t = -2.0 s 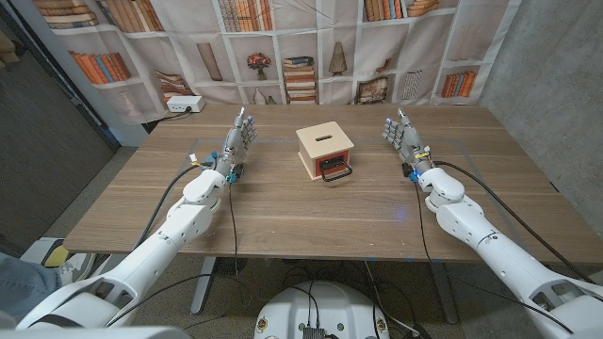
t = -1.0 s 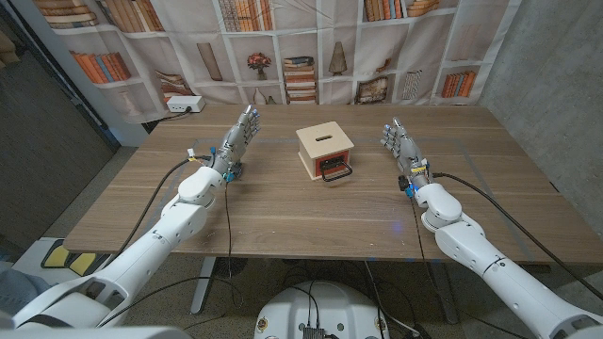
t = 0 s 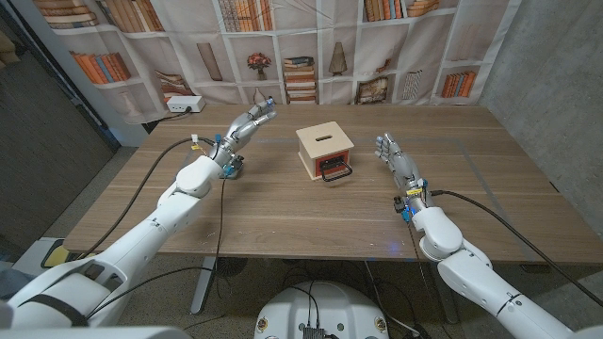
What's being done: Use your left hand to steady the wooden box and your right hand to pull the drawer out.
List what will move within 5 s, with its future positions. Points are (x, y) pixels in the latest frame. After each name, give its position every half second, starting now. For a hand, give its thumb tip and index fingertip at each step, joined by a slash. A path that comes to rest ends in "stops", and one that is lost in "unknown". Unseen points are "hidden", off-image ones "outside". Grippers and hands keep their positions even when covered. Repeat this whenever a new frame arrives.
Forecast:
left robot hand: (274, 114)/(271, 99) (277, 122)/(276, 103) (280, 130)/(281, 106) (283, 138)/(285, 110) (295, 137)/(297, 113) (308, 135)/(308, 115) (320, 135)/(318, 118) (326, 138)/(322, 123) (327, 145)/(322, 130) stops
right robot hand: (386, 135)/(379, 139) (384, 137)/(377, 143) (382, 140)/(376, 146) (380, 142)/(374, 149) (380, 147)/(374, 153) (380, 152)/(373, 157) (380, 156)/(373, 160) (380, 159)/(372, 163) (381, 160)/(373, 164) (376, 163)/(371, 165) (360, 170)/(362, 167)

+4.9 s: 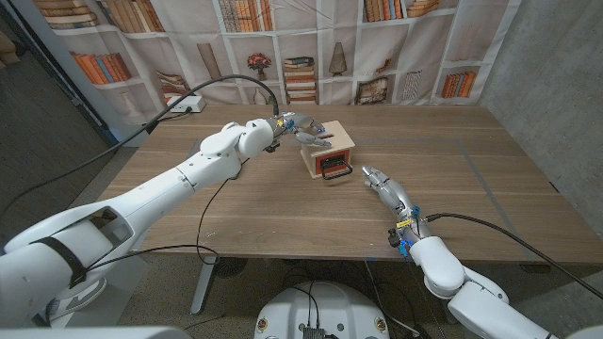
right robot hand: (364, 169)/(365, 168) (348, 174)/(354, 166) (335, 180)/(345, 165) (331, 189)/(338, 169) (331, 192)/(336, 169) (332, 193)/(335, 170) (332, 194)/(335, 171) (333, 198)/(334, 174) (333, 198)/(336, 176) (335, 198)/(336, 179) (339, 193)/(336, 183)

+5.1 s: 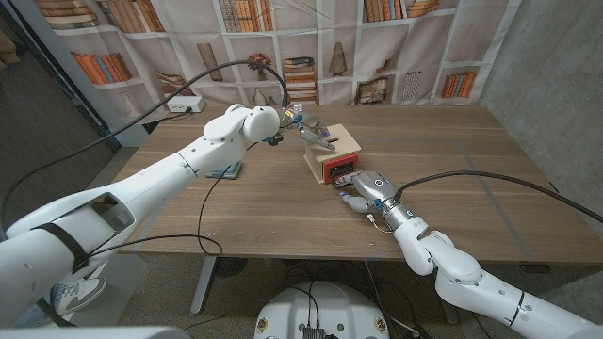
red-fronted drawer with black handle: (334, 159) (335, 159) (337, 161) (339, 163) (341, 165) (345, 169) (349, 172) (356, 177) (365, 182) (367, 186) (367, 186)
right robot hand: (339, 192)/(335, 184) (344, 193)/(336, 184) (348, 191)/(339, 186) (350, 192)/(342, 187) (352, 193)/(345, 189) (357, 200)/(350, 194) (361, 205)/(353, 200) (367, 213)/(360, 207) (374, 221)/(367, 213) (378, 223)/(369, 215) (372, 222)/(366, 214)

